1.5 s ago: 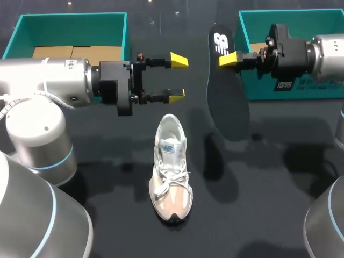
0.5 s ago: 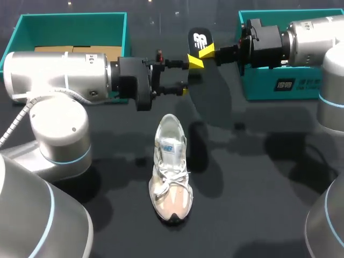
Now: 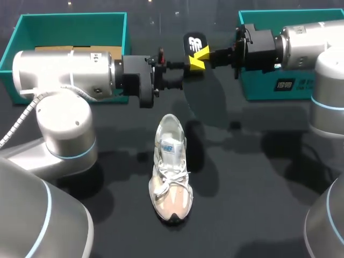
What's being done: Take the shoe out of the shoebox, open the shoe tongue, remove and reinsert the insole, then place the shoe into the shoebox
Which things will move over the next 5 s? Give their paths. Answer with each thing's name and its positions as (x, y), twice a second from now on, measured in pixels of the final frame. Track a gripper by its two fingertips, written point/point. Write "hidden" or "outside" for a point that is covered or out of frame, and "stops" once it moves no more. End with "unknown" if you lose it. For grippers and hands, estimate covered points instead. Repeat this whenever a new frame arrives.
black and blue insole: (204, 86) (193, 86) (182, 86) (171, 87) (165, 78) (160, 67) (157, 54) (154, 53) (153, 65) (155, 76) (158, 87)
robot's left gripper: (204, 68)/(201, 80) (202, 76)/(202, 77) (195, 77)/(195, 79) (174, 82)/(173, 84) (163, 81)/(163, 83) (157, 68)/(157, 70) (158, 65)/(158, 67) (155, 58)/(155, 59) (156, 65)/(156, 65) (155, 76)/(155, 75) (161, 82)/(161, 81)
robot's right gripper: (194, 58)/(194, 60) (191, 60)/(191, 61) (195, 53)/(196, 66) (211, 49)/(210, 76) (211, 49)/(210, 76) (211, 49)/(210, 76) (211, 49)/(210, 76) (211, 49)/(210, 76) (211, 49)/(210, 76) (211, 49)/(210, 76) (211, 52)/(212, 78)

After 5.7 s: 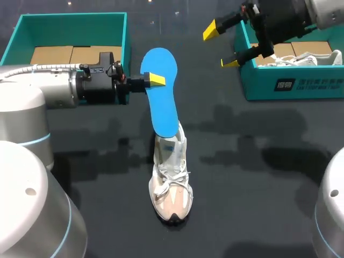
black and blue insole: (161, 91) (161, 91) (161, 91) (161, 91) (161, 91) (161, 91) (161, 91) (161, 91) (161, 91) (160, 88) (154, 76)
robot's left gripper: (165, 83)/(165, 82) (165, 83)/(165, 82) (165, 83)/(165, 82) (165, 83)/(165, 82) (165, 83)/(165, 82) (165, 83)/(165, 82) (165, 83)/(165, 82) (165, 83)/(165, 82) (165, 83)/(165, 82) (165, 83)/(165, 82) (158, 74)/(158, 73)
robot's right gripper: (203, 39)/(220, 62) (177, 39)/(207, 56) (147, 54)/(184, 62) (130, 58)/(171, 60) (125, 51)/(167, 48) (144, 47)/(185, 51) (171, 51)/(209, 63) (182, 56)/(212, 74) (187, 67)/(210, 88) (190, 69)/(201, 93) (196, 69)/(197, 95)

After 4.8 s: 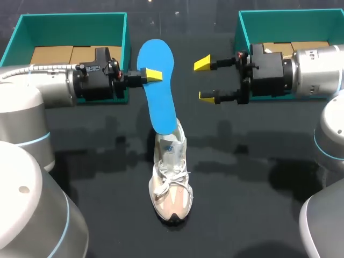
black and blue insole: (159, 85) (148, 63) (145, 52) (146, 56) (148, 61) (148, 71) (152, 79) (157, 80) (168, 81) (174, 78) (177, 75)
robot's left gripper: (162, 78)/(162, 77) (152, 62)/(152, 62) (150, 58)/(150, 58) (156, 63)/(156, 64) (159, 67)/(159, 69) (154, 72)/(154, 75) (158, 77)/(158, 79) (161, 76)/(161, 77) (172, 77)/(172, 78) (177, 72)/(177, 74) (180, 71)/(180, 72)
robot's right gripper: (194, 69)/(199, 94) (198, 70)/(198, 96) (199, 72)/(198, 98) (199, 72)/(198, 98) (199, 72)/(198, 98) (199, 72)/(198, 98) (199, 72)/(198, 98) (198, 72)/(198, 98) (183, 74)/(184, 99) (176, 79)/(178, 90) (171, 81)/(173, 88)

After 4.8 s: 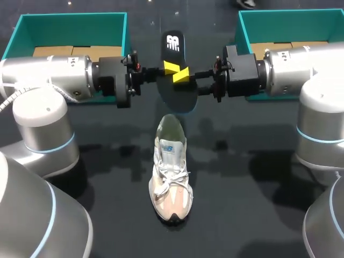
black and blue insole: (176, 75) (177, 75) (178, 74) (182, 73) (188, 73) (196, 72) (194, 70) (189, 69) (185, 68) (184, 72) (184, 76)
robot's left gripper: (179, 71)/(179, 73) (179, 72)/(179, 73) (177, 73)/(177, 78) (156, 65)/(148, 91) (156, 62)/(143, 91) (152, 78)/(138, 108) (151, 77)/(139, 106) (138, 95)/(129, 117) (139, 101)/(130, 125) (144, 118)/(138, 142) (145, 122)/(139, 146)
robot's right gripper: (173, 80)/(174, 90) (171, 82)/(171, 85) (171, 82)/(171, 83) (178, 81)/(179, 82) (183, 77)/(183, 79) (193, 78)/(193, 79) (194, 81)/(194, 82) (185, 80)/(185, 81) (181, 80)/(181, 80) (178, 87)/(178, 87) (178, 90)/(178, 90)

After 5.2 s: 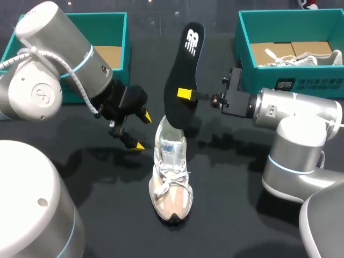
black and blue insole: (183, 77) (182, 79) (175, 83) (172, 85) (174, 87) (175, 90) (175, 96) (171, 103) (170, 109) (170, 122) (170, 122)
robot's left gripper: (147, 125)/(141, 149) (147, 127)/(141, 151) (149, 127)/(144, 152) (151, 127)/(146, 152) (154, 129)/(150, 154) stops
robot's right gripper: (178, 93)/(178, 93) (177, 95)/(177, 95) (169, 98)/(169, 98) (167, 101)/(167, 100) (168, 103)/(168, 102) (170, 106)/(170, 105) (170, 111)/(170, 111) (166, 118)/(166, 117) (166, 125)/(166, 125) (165, 138)/(165, 138) (164, 136)/(164, 136)

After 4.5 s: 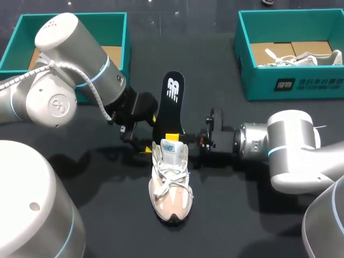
black and blue insole: (170, 122) (170, 122) (171, 121) (171, 121) (172, 121) (171, 138) (172, 139) (172, 140) (172, 153) (171, 155) (172, 159)
robot's right gripper: (165, 138)/(165, 138) (164, 136)/(164, 136) (164, 134)/(164, 132) (162, 128)/(162, 124) (162, 119)/(162, 118) (162, 135)/(162, 135) (160, 136)/(161, 134) (160, 123)/(161, 120) (161, 134)/(161, 134) (158, 133)/(159, 131) (166, 124)/(167, 124)

